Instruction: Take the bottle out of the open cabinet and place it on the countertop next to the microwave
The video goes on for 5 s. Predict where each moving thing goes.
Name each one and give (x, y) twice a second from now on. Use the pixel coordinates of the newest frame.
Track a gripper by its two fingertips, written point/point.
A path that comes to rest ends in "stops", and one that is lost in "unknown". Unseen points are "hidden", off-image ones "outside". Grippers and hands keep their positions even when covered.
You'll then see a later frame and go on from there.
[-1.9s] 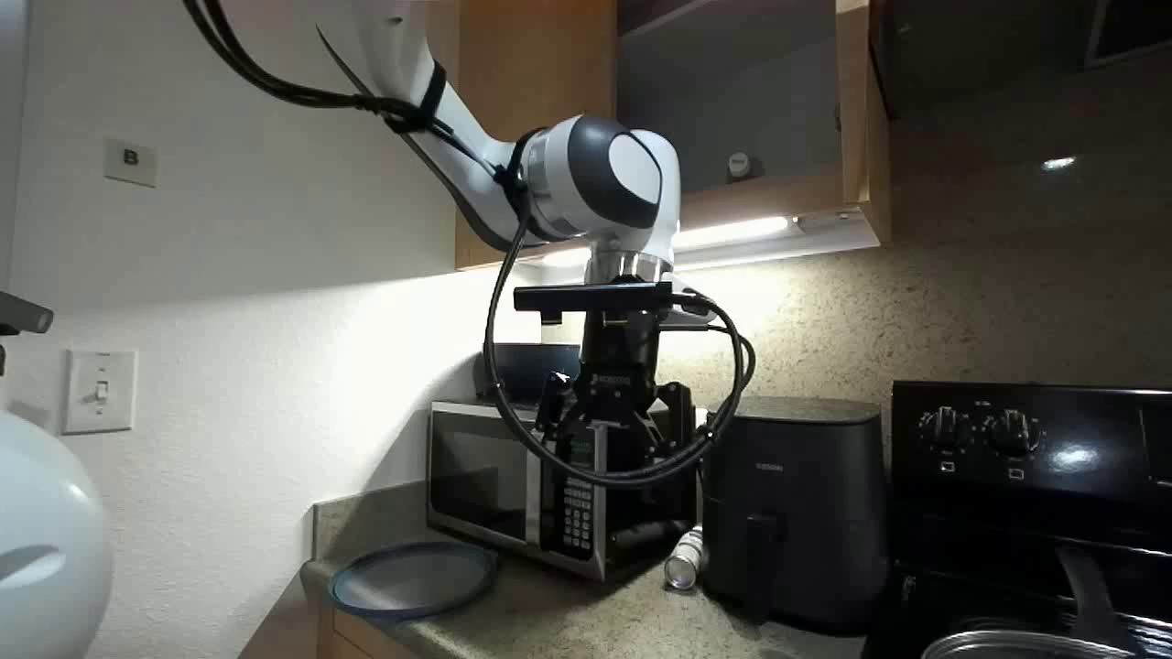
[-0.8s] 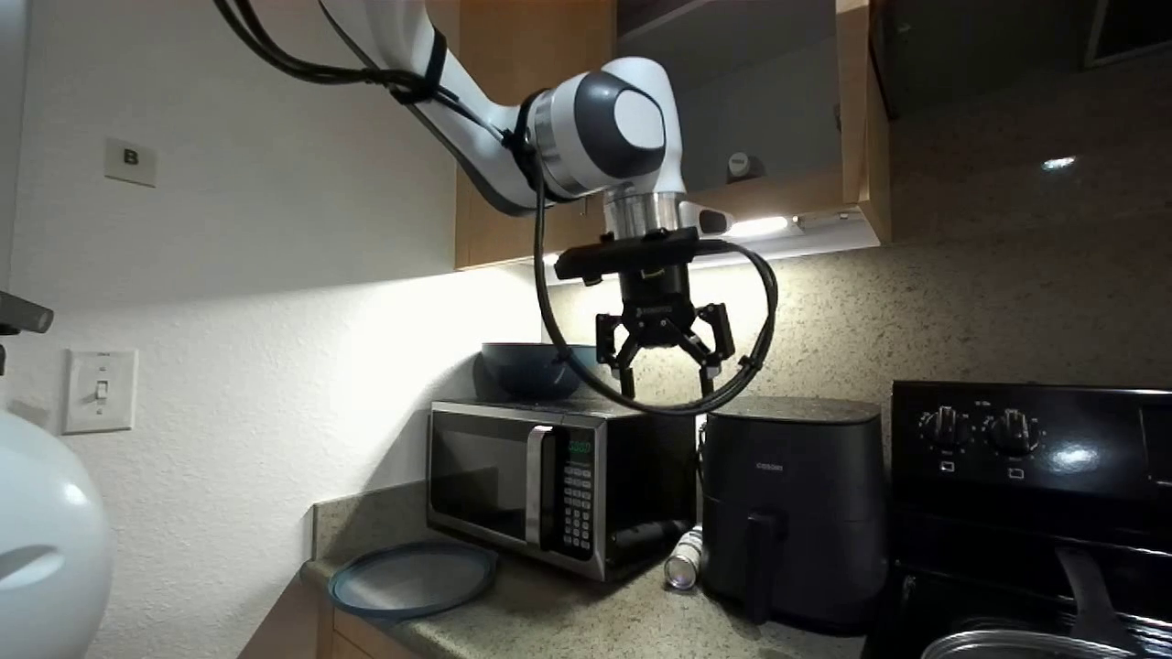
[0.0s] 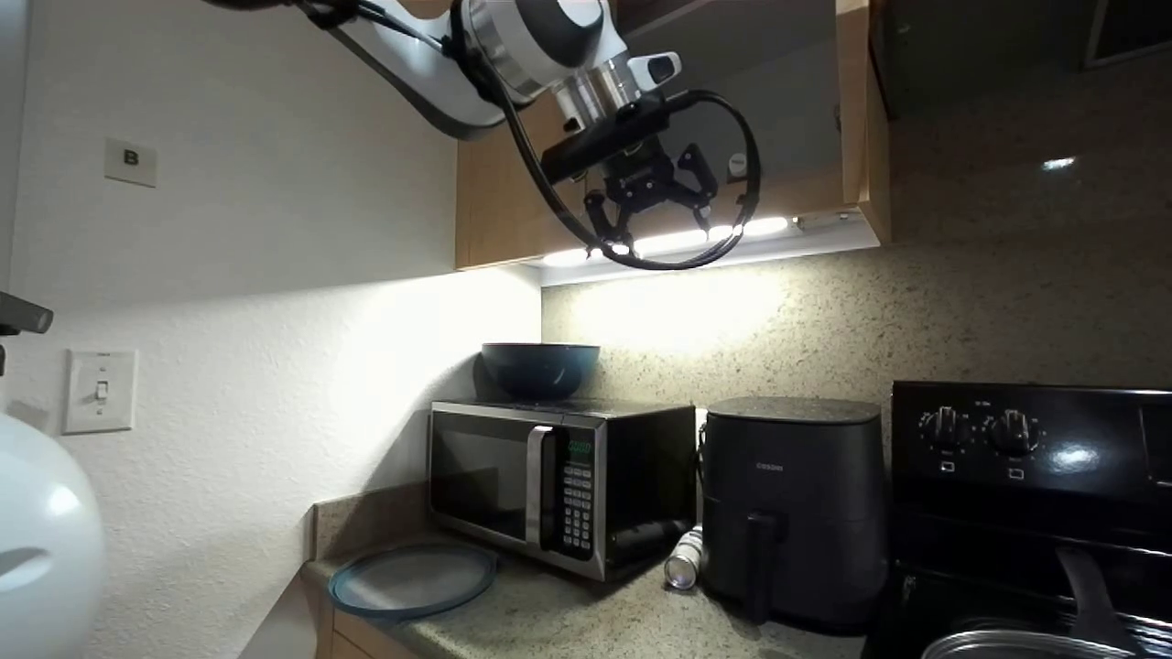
gripper: (707, 237)/(643, 261) (710, 206)/(650, 233) (727, 107)/(674, 146) (736, 99)/(684, 138) (728, 124)/(676, 156) (739, 134)/(689, 163) (731, 149)/(681, 173) (730, 162)/(681, 183) (737, 151)/(695, 172) (751, 135)/(702, 163) (775, 142)/(725, 172)

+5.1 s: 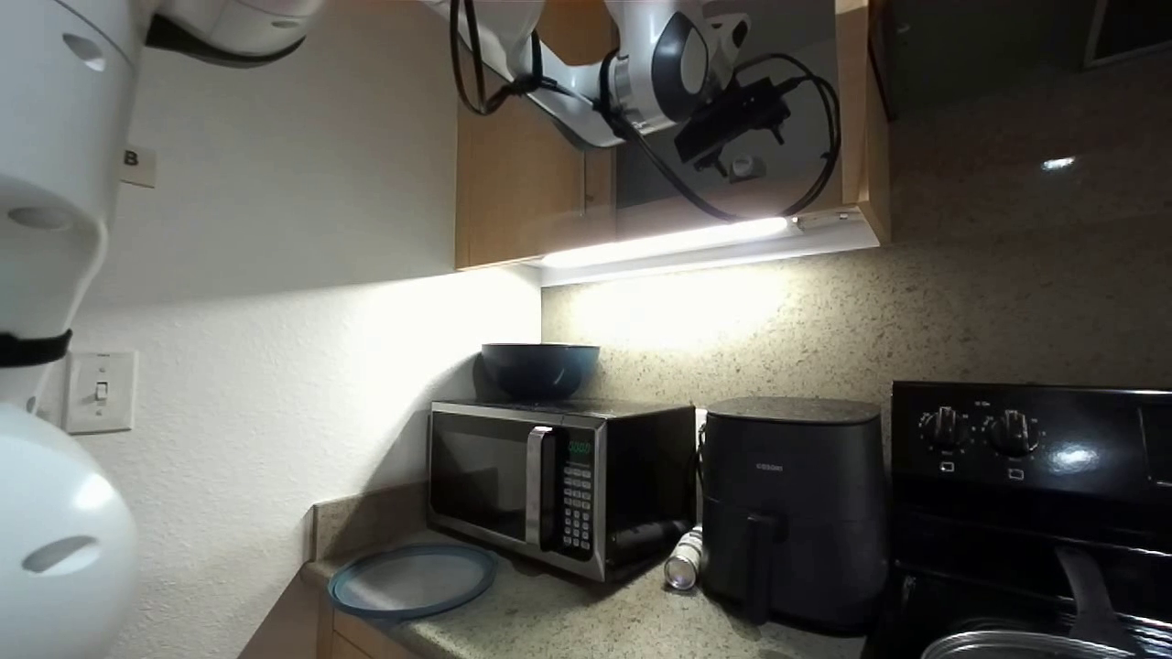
clear plastic bottle with brown drink: (744, 176) (744, 176) (744, 176) (744, 176) (744, 176) (744, 176) (743, 176) (740, 176) (734, 175) (730, 167) (711, 136)
gripper: (778, 142)/(727, 172) (766, 147)/(723, 170) (738, 152)/(720, 160) (728, 149)/(726, 150) (738, 148)/(720, 156) (763, 149)/(721, 170) (759, 159)/(708, 179) (755, 174)/(712, 189) (746, 180)/(725, 188) (740, 169)/(720, 177) (710, 115)/(690, 127)

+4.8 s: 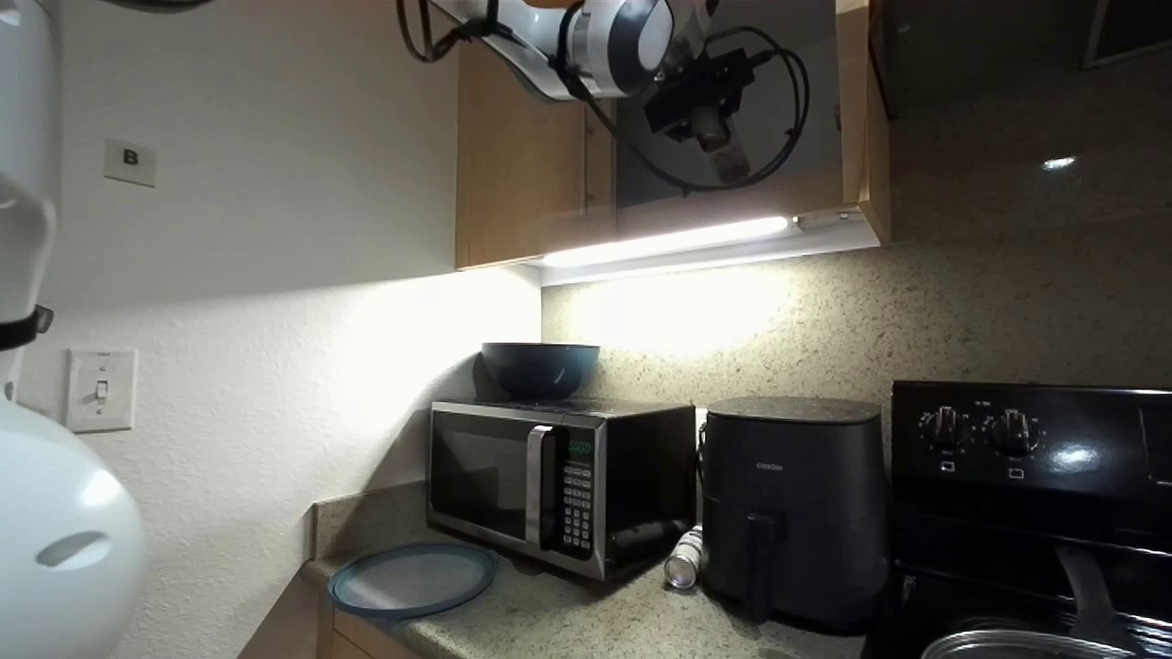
clear plastic bottle with brown drink: (721, 150) (694, 116) (688, 131) (673, 210) (655, 431) (663, 599) stops
gripper: (725, 134)/(705, 145) (691, 95)/(670, 107) (688, 94)/(666, 105) (651, 112)/(633, 120) (619, 121)/(618, 121) (625, 129)/(608, 134) (608, 168)/(571, 173) (594, 249)/(535, 250) (602, 292)/(542, 291) (611, 310)/(551, 308) (640, 383)/(581, 378)

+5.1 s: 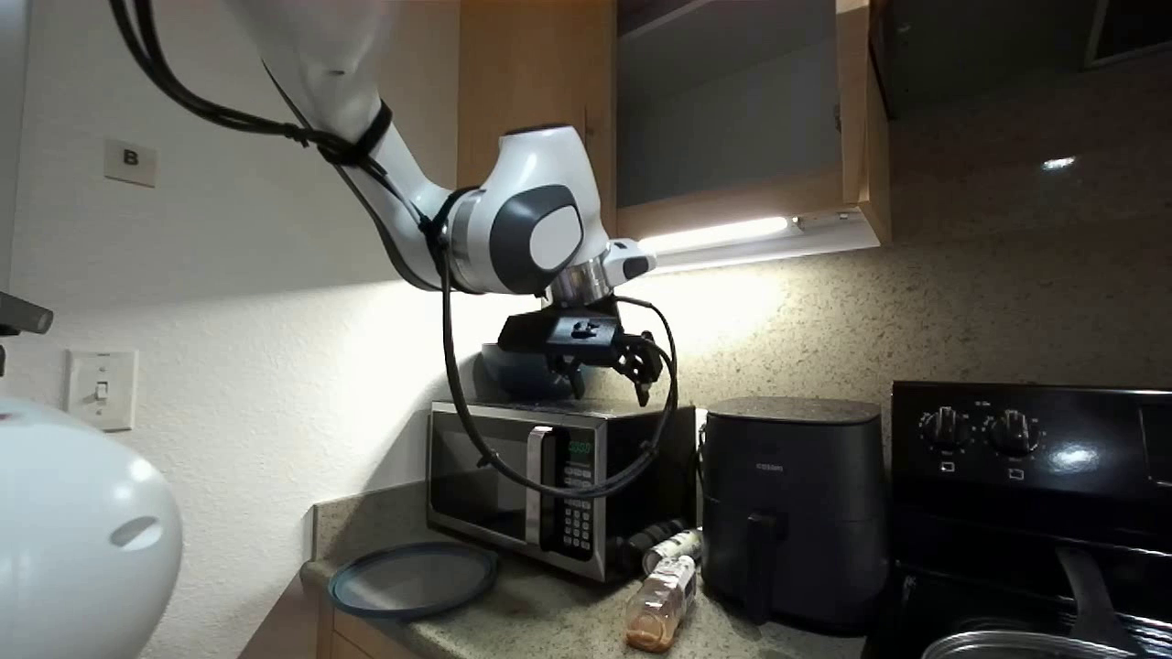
gripper: (641, 400)/(583, 395) (645, 411)/(586, 405) (652, 467)/(594, 455) (670, 517)/(615, 499) (672, 524)/(617, 505) (668, 541)/(613, 523) (687, 592)/(630, 570) (695, 599)/(637, 575) (684, 574)/(628, 559) (692, 598)/(633, 584) (686, 616)/(646, 606)

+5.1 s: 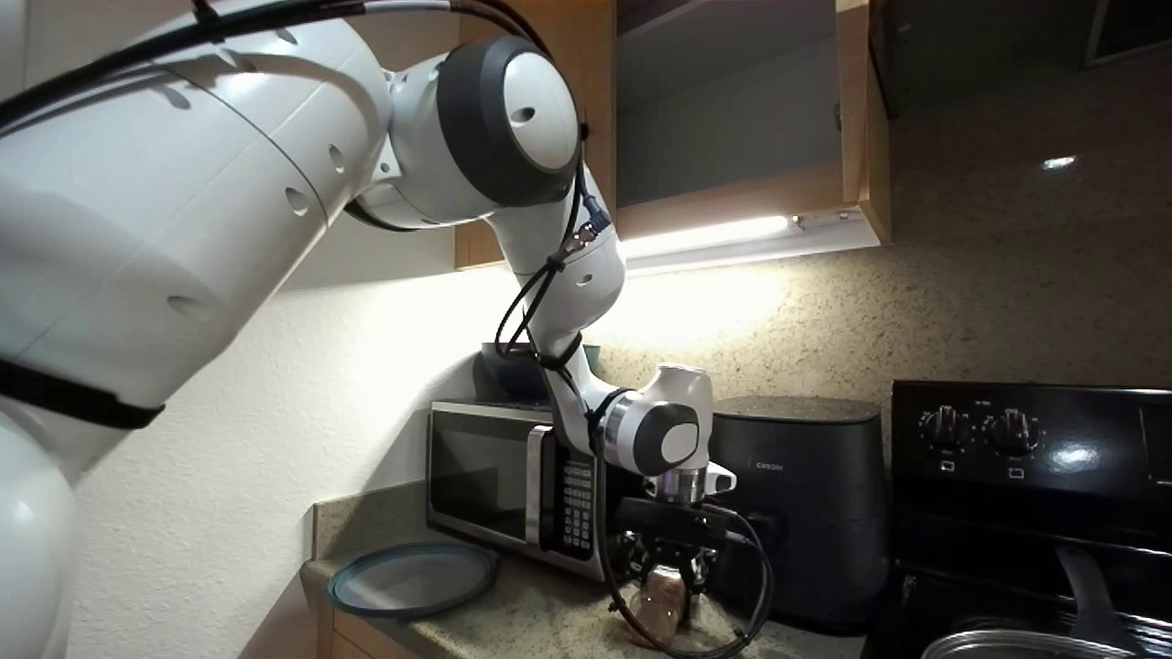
clear plastic bottle with brown drink: (663, 597) (648, 578) (649, 566) (651, 555) (655, 541) (663, 510) (666, 525) (668, 538) stops
gripper: (686, 615)/(647, 605) (674, 588)/(643, 578) (657, 582)/(624, 569) (673, 555)/(644, 545) (670, 562)/(642, 550) (678, 531)/(652, 522) (688, 513)/(658, 505) (689, 520)/(643, 507) (647, 532)/(598, 513) (636, 546)/(584, 526) (631, 597)/(573, 577)

